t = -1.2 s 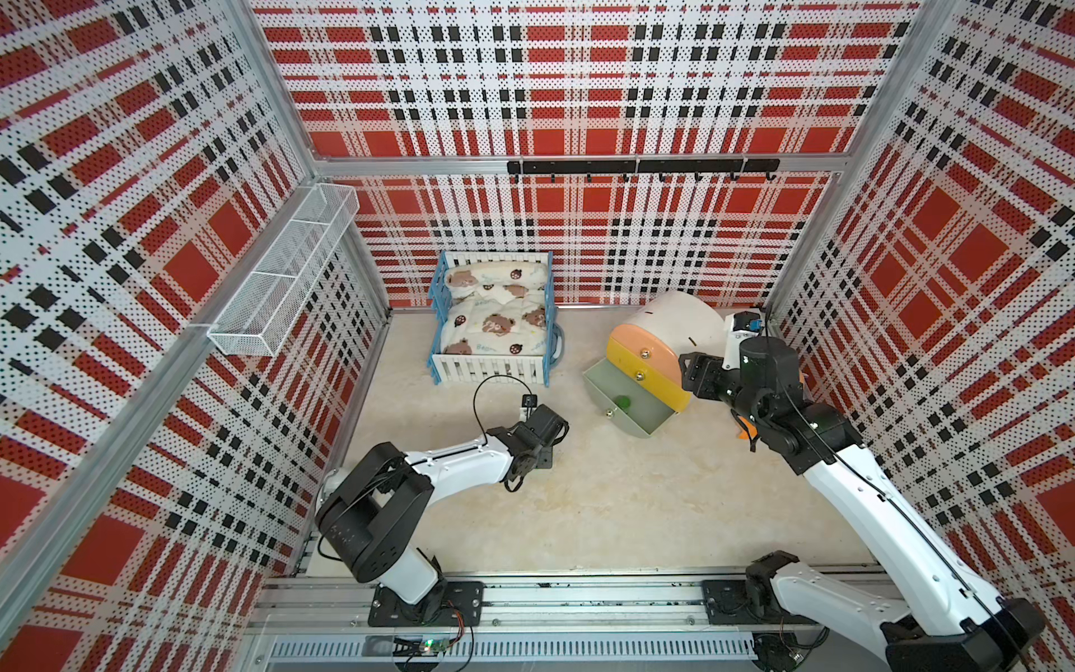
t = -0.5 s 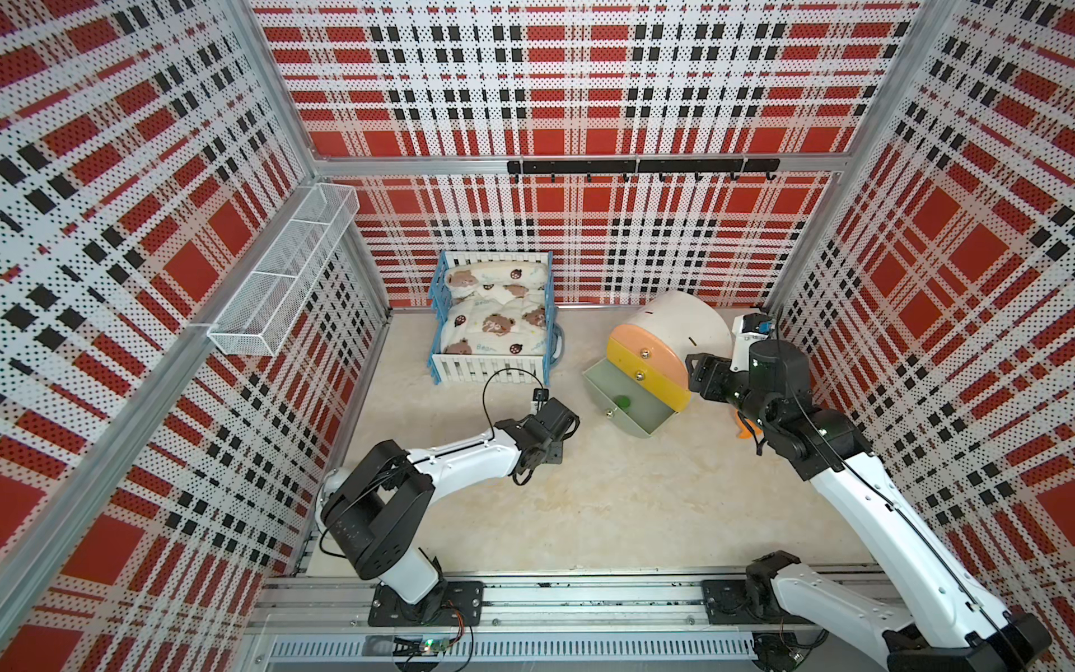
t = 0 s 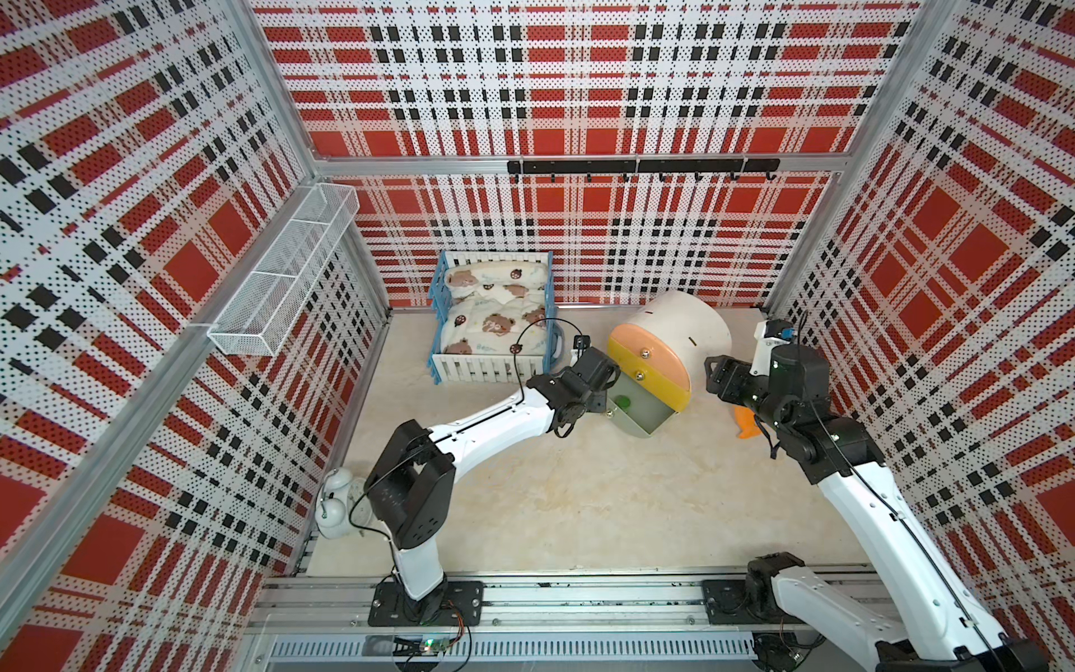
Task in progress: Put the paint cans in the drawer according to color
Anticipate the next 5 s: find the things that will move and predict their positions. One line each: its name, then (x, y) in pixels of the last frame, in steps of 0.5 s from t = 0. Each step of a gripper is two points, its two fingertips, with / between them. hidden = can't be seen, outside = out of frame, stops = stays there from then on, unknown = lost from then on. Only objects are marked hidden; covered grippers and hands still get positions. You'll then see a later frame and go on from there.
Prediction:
robot's left gripper: (579, 389)/(595, 390) (604, 382)/(620, 383) (614, 380)/(629, 381) (631, 390)/(646, 390) (626, 390)/(647, 391) (619, 384)/(641, 385) (571, 384)/(591, 384) (580, 405)/(596, 407) (597, 417)/(609, 419) (604, 415)/(615, 416) (610, 410)/(619, 411)
robot's right gripper: (707, 361)/(741, 370) (714, 364)/(747, 374) (716, 365)/(748, 375) (717, 367)/(750, 378) (717, 369)/(749, 380) (716, 368)/(748, 379) (726, 332)/(758, 344) (712, 302)/(739, 313) (702, 308)/(727, 317) stops

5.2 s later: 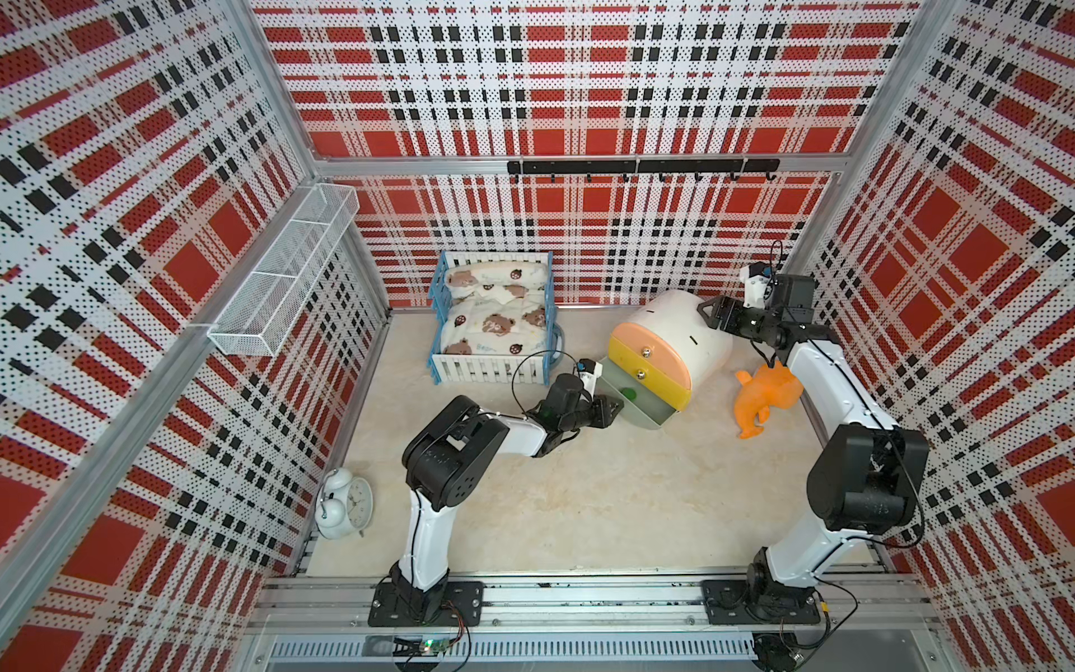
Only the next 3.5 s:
robot's left gripper: (615, 404)/(624, 405) (630, 388)/(640, 388) (631, 389)/(640, 390) (578, 375)/(599, 375) (470, 367)/(504, 359) (393, 412)/(432, 392) (383, 420)/(424, 398) (398, 407)/(440, 392)
robot's right gripper: (697, 307)/(721, 315) (696, 308)/(718, 315) (696, 308)/(719, 315) (729, 298)/(765, 305) (733, 365)/(775, 372) (722, 421)/(762, 430) (716, 401)/(755, 406) (707, 393)/(747, 392)

